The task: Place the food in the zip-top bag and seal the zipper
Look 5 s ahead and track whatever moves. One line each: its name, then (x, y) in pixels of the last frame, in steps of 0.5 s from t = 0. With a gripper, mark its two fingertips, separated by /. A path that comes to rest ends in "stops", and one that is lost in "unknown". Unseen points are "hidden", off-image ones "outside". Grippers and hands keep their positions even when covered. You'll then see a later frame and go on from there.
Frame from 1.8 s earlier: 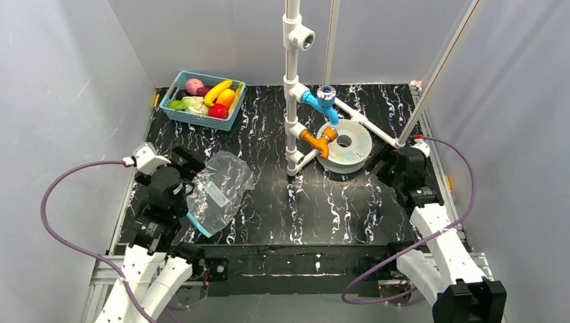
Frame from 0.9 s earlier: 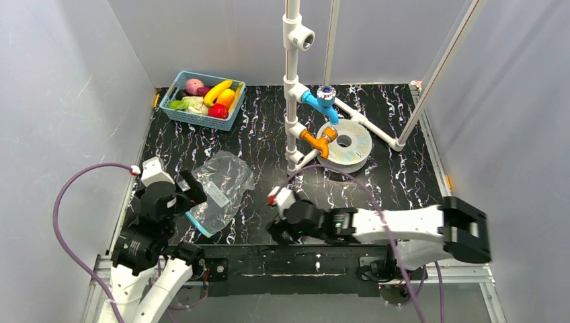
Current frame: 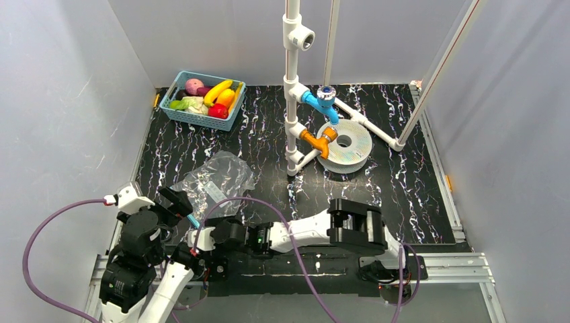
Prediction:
clear zip-top bag with blue zipper: (214, 189) (215, 188) (236, 177) (244, 177) (246, 180) (247, 183) (248, 184) (251, 186) (251, 189) stops
robot's left gripper: (158, 204)/(184, 191) (159, 205)/(184, 191) (181, 193)/(207, 185) (214, 206)/(222, 195) (224, 210)/(227, 204) (227, 205)/(229, 201) (230, 208)/(232, 204) (230, 214)/(232, 207) (229, 210)/(229, 209) (230, 200)/(230, 200) (235, 200)/(235, 200)
robot's right gripper: (215, 241)/(215, 221) (216, 230)/(216, 230) (249, 200)/(249, 200) (256, 207)/(256, 207) (258, 211)/(258, 211) (256, 214)/(256, 214) (256, 215)/(256, 215) (257, 216)/(257, 216) (257, 220)/(257, 220) (258, 231)/(261, 226) (232, 218)/(247, 201)

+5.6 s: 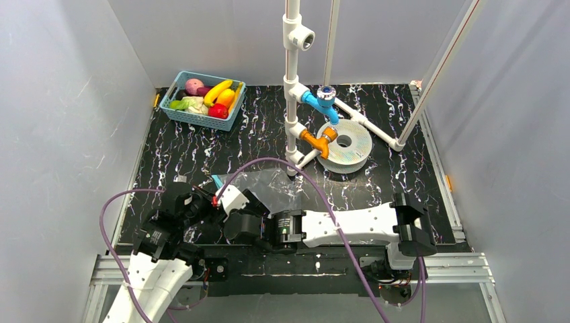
clear zip-top bag with blue zipper: (256, 194) (255, 192) (260, 190) (259, 192) (251, 201) (249, 202) (247, 199) (248, 198) (247, 196) (257, 189) (291, 193)
robot's left gripper: (237, 201)/(237, 201) (236, 202)/(236, 202) (221, 212)/(231, 193) (216, 226)/(224, 209) (234, 214)/(235, 211) (235, 211)/(235, 211) (236, 212)/(236, 212) (235, 212)/(235, 212) (235, 212)/(235, 212) (238, 207)/(238, 207) (252, 203)/(259, 196)
robot's right gripper: (234, 220)/(249, 204) (242, 208)/(243, 208) (252, 205)/(252, 205) (252, 199)/(252, 199) (247, 207)/(248, 206) (234, 207)/(243, 198) (234, 208)/(241, 198) (237, 207)/(241, 201) (242, 200)/(242, 200) (265, 188)/(265, 188) (301, 190)/(301, 190)

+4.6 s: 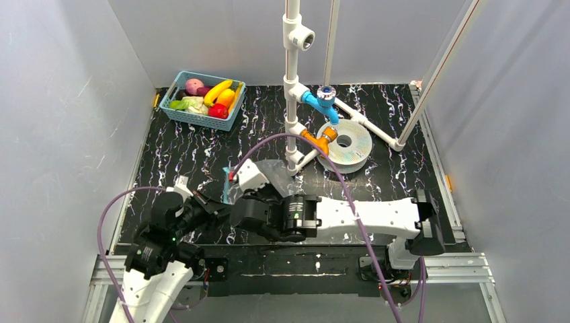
clear zip-top bag with blue zipper: (260, 187) (296, 195) (314, 201) (320, 199) (324, 197) (326, 196) (323, 197) (318, 197) (307, 196) (302, 195) (301, 195)
blue plastic basket: (203, 101) (203, 101) (203, 101) (203, 101) (203, 101) (203, 105) (204, 119) (205, 134) stops
yellow banana: (216, 91) (216, 91) (216, 91) (217, 91) (217, 90) (217, 94) (218, 112) (219, 128) (218, 131) (218, 130) (224, 121)
yellow banana: (236, 98) (236, 98) (236, 98) (236, 98) (236, 98) (236, 103) (235, 122) (236, 139) stops
pink onion: (194, 87) (194, 87) (194, 87) (195, 87) (196, 87) (197, 90) (199, 103) (201, 117) (202, 120) (202, 120) hidden
white cauliflower with green leaves: (191, 105) (191, 105) (191, 105) (191, 105) (191, 105) (191, 105) hidden hidden (190, 143) (190, 142) (189, 139)
red tomato: (218, 112) (218, 112) (218, 112) (219, 112) (219, 112) (218, 116) (216, 136) (213, 154) (211, 159) stops
orange mango: (225, 98) (225, 98) (225, 98) (225, 98) (225, 98) (225, 103) (224, 122) (224, 139) stops
purple sweet potato: (205, 92) (205, 92) (205, 92) (206, 92) (206, 92) (207, 96) (208, 112) (209, 127) (210, 130) stops
robot's left gripper: (238, 207)/(238, 207) (252, 203)/(259, 196) (212, 170)/(232, 161) (203, 124)/(213, 116) (210, 107)/(211, 106) (200, 111)/(201, 110) (200, 130)/(202, 130) (194, 152)/(203, 148) (194, 145)/(207, 140) (203, 147)/(206, 146) (204, 143)/(208, 143)
robot's right gripper: (264, 188)/(264, 188) (301, 190)/(301, 190) (305, 201)/(305, 201) (311, 195)/(311, 195) (319, 190)/(319, 190) (321, 189)/(321, 189) (319, 191)/(319, 191) (307, 192)/(307, 192) (292, 189)/(292, 189) stops

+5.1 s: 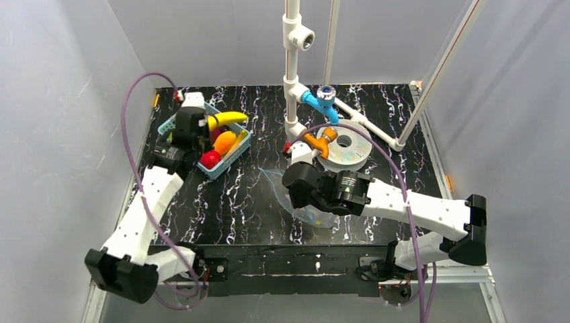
clear zip-top bag with blue zipper: (301, 195) (297, 195) (287, 194) (283, 195) (279, 195) (275, 195) (272, 195) (266, 196) (272, 196) (290, 197) (308, 194)
yellow banana: (225, 119) (234, 166) (246, 177) (247, 178) (248, 181) (249, 185) (259, 194) (266, 203) (271, 209) (292, 212) (313, 208)
robot's left gripper: (199, 139)/(203, 138) (209, 179)/(213, 180) (218, 182)/(221, 185) (218, 181)/(221, 183) (219, 182)/(222, 185) (224, 181)/(227, 184) (233, 187)/(238, 192) (240, 189)/(247, 195) (216, 166)/(234, 174) (204, 153)/(229, 154) (228, 135)/(242, 136)
robot's right gripper: (291, 193)/(291, 193) (283, 188)/(283, 188) (277, 185)/(277, 185) (272, 188)/(272, 188) (268, 188)/(268, 188) (266, 186)/(266, 186) (261, 186)/(261, 186) (255, 183)/(255, 183) (271, 192)/(271, 192) (300, 185)/(300, 185) (309, 183)/(309, 183)

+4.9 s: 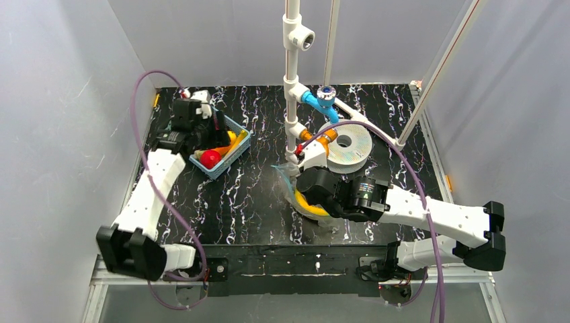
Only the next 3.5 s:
clear zip-top bag with blue zipper: (307, 194) (309, 193) (310, 193) (310, 193) (306, 190) (290, 195) (281, 192) (273, 191)
yellow banana: (313, 208) (313, 206) (313, 205) (313, 205) (310, 204) (281, 214) (280, 205) (276, 204)
yellow banana: (236, 144) (235, 144) (234, 143) (225, 140) (207, 125) (245, 143) (246, 151) (245, 157)
robot's left gripper: (212, 141)/(230, 139) (238, 127)/(248, 131) (247, 132)/(249, 133) (228, 117)/(230, 117) (184, 98)/(186, 97) (222, 136)/(223, 135) (210, 145)/(210, 144) (214, 150)/(214, 149)
robot's right gripper: (307, 184)/(307, 184) (308, 182)/(308, 182) (307, 183)/(307, 183) (307, 184)/(307, 184) (299, 182)/(299, 182) (285, 181)/(285, 181) (274, 176)/(274, 176) (267, 176)/(267, 176)

